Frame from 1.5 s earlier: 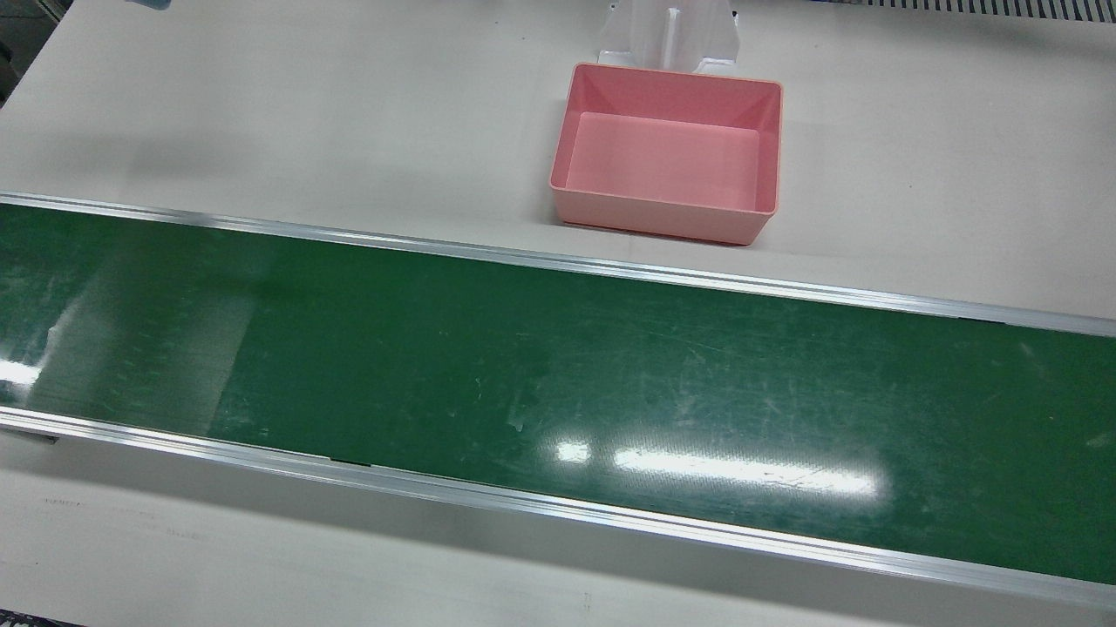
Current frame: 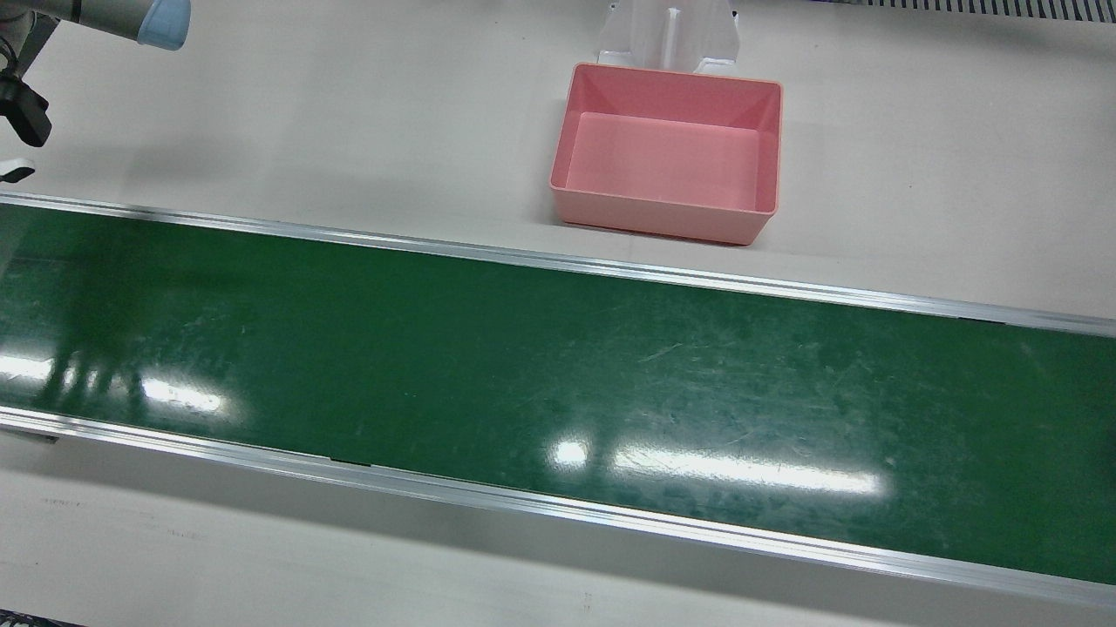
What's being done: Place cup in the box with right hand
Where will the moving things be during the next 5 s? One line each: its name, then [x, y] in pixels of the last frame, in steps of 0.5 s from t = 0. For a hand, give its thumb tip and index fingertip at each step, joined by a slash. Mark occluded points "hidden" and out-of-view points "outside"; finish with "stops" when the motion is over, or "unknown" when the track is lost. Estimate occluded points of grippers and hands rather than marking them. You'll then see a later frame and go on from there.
light blue plastic cup: hidden hidden hidden [829, 382] [706, 364] [587, 348] [473, 333] [361, 319] [254, 306] [160, 292] [81, 277]
white five-fingered robot hand: [33, 165]/[0, 270] [40, 180]/[0, 287] [47, 194]/[0, 304] [51, 204]/[0, 316] [53, 209]/[0, 323] [56, 208]/[0, 326] [58, 203]/[0, 327] [73, 217]/[0, 338] [89, 223]/[3, 347] [100, 230]/[21, 343] [110, 256]/[57, 330]

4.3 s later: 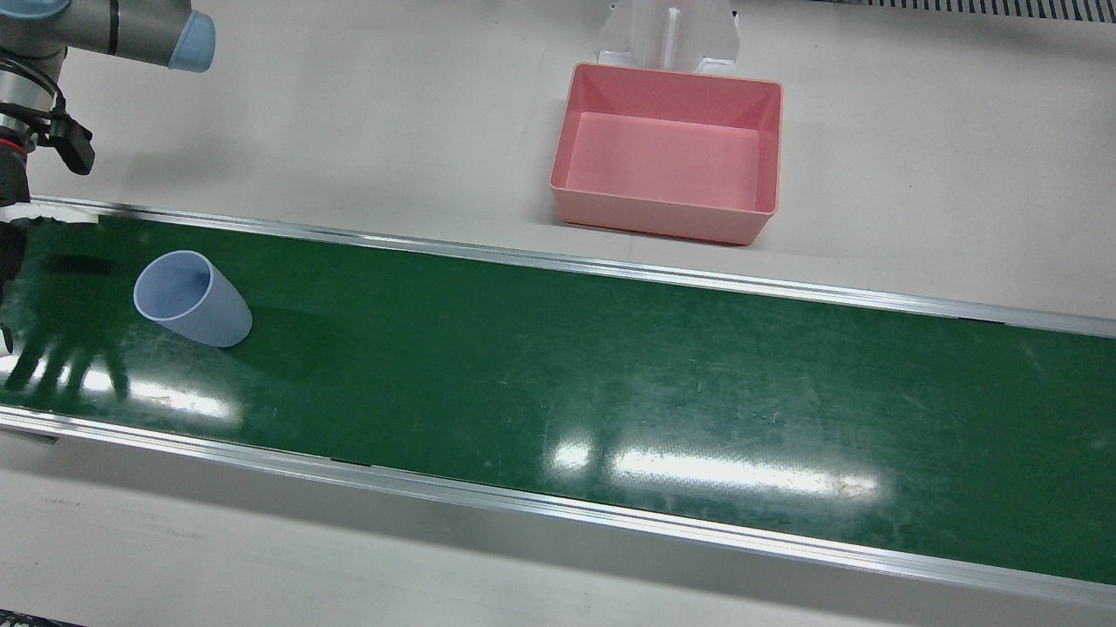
light blue plastic cup: [192, 298] [112, 283] [42, 267] [24, 229] [0, 162] hidden hidden [623, 106] [620, 114] [617, 127] [614, 138]
white five-fingered robot hand: [96, 219]/[7, 348] [106, 246]/[43, 335] [111, 267]/[73, 321] [82, 244]/[56, 281] [110, 163]/[78, 188] [322, 107]/[320, 119] [533, 50]/[562, 49] [644, 19]/[693, 14] [544, 50]/[597, 57] [364, 107]/[413, 133] [225, 152]/[272, 192]

